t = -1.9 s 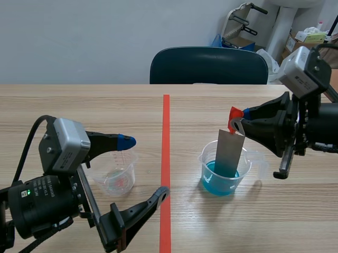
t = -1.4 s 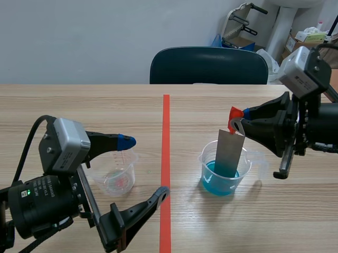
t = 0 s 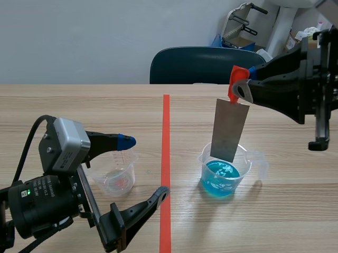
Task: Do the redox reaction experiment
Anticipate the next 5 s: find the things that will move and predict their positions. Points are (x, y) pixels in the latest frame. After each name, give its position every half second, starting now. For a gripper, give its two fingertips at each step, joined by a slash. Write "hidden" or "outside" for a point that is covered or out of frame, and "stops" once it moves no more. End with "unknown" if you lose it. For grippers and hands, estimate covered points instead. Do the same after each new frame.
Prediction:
metal plate with red clip: (230, 119) (234, 104) (241, 80) (243, 77) stops
robot's left gripper: (128, 141)/(159, 181) (128, 141)/(159, 181) (128, 141)/(159, 181) (128, 141)/(159, 181) (128, 141)/(159, 181) (128, 141)/(159, 181) (128, 141)/(159, 181) (128, 141)/(159, 181) (128, 141)/(159, 181) (128, 141)/(159, 181) (141, 157)/(144, 161)
robot's right gripper: (239, 85)/(239, 84) (245, 62)/(246, 62) (256, 30)/(256, 30) (256, 27)/(256, 26) stops

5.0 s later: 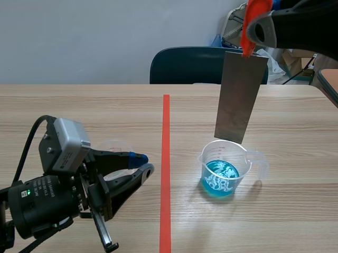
robot's left gripper: (141, 157)/(144, 161) (159, 142)/(159, 142) (182, 127)/(182, 127) (193, 133)/(193, 133) (197, 125)/(197, 125) (197, 125)/(197, 125) (185, 127)/(185, 127) (135, 128)/(165, 163) (75, 121)/(97, 166) (23, 147)/(35, 191) outside/(12, 196)

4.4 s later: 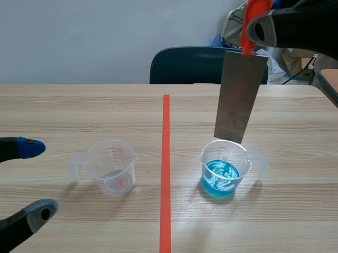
metal plate with red clip: (242, 76) (242, 76) (242, 76) (242, 76) (242, 76) (241, 75) (240, 73) (240, 73) (240, 73) (241, 71) (204, 55)
robot's left gripper: (32, 145)/(44, 192) outside/(11, 194) outside/(6, 172) outside/(7, 174) outside/(13, 189) stops
robot's right gripper: (256, 26)/(256, 25) (256, 26)/(256, 25) (256, 26)/(256, 25) (256, 26)/(256, 25) (256, 26)/(256, 25) (256, 25)/(256, 24) (255, 21)/(256, 20) (255, 21)/(256, 20) (255, 21)/(256, 20) (256, 18)/(257, 17) outside

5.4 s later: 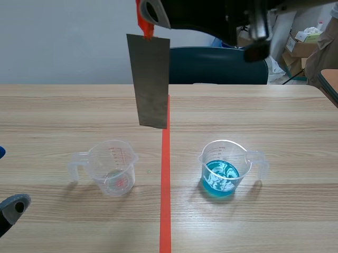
metal plate with red clip: (150, 63) (80, 71) (66, 86) (69, 93) (69, 94) (69, 94) (69, 94) (69, 94) (69, 94) (74, 102) (80, 112)
robot's right gripper: (153, 5)/(153, 4) (67, 14)/(67, 13) (36, 34)/(37, 33) (47, 43)/(48, 42) (47, 43)/(48, 42) (47, 43)/(48, 42) (47, 43)/(48, 42) (47, 43)/(48, 42) (47, 43)/(48, 42) (51, 44)/(52, 43) (69, 58)/(70, 57)

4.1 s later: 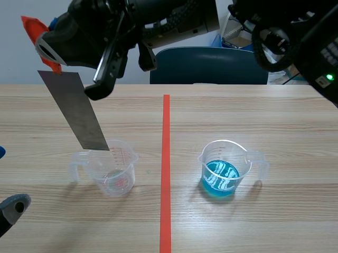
metal plate with red clip: (69, 94) (75, 104) (81, 114) (92, 120) (104, 131) (105, 147) (105, 148) (104, 154) (102, 161) (101, 164) (101, 164)
robot's right gripper: (47, 43)/(48, 42) (51, 43)/(52, 42) (73, 60)/(74, 59) (76, 80)/(77, 80) (89, 96)/(90, 95) (94, 118)/(95, 117) (95, 118)/(95, 117) (86, 152)/(105, 108) stops

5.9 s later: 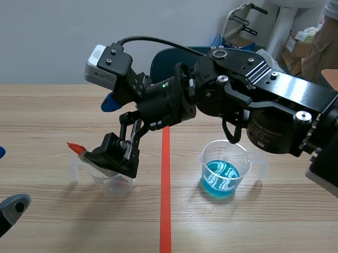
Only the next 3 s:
metal plate with red clip: (101, 164) (101, 164) (101, 164) (101, 171) (102, 174) (103, 171) (103, 170)
robot's left gripper: outside/(14, 190) outside/(14, 190) outside/(14, 190) outside/(14, 190) outside/(11, 157) (12, 145)/(55, 182) (37, 107)/(82, 145)
robot's right gripper: (86, 152)/(105, 108) (86, 152)/(105, 108) (86, 152)/(105, 108) (84, 146)/(108, 97) (167, 140)/(198, 88) (236, 126)/(278, 79) (235, 151)/(288, 100)

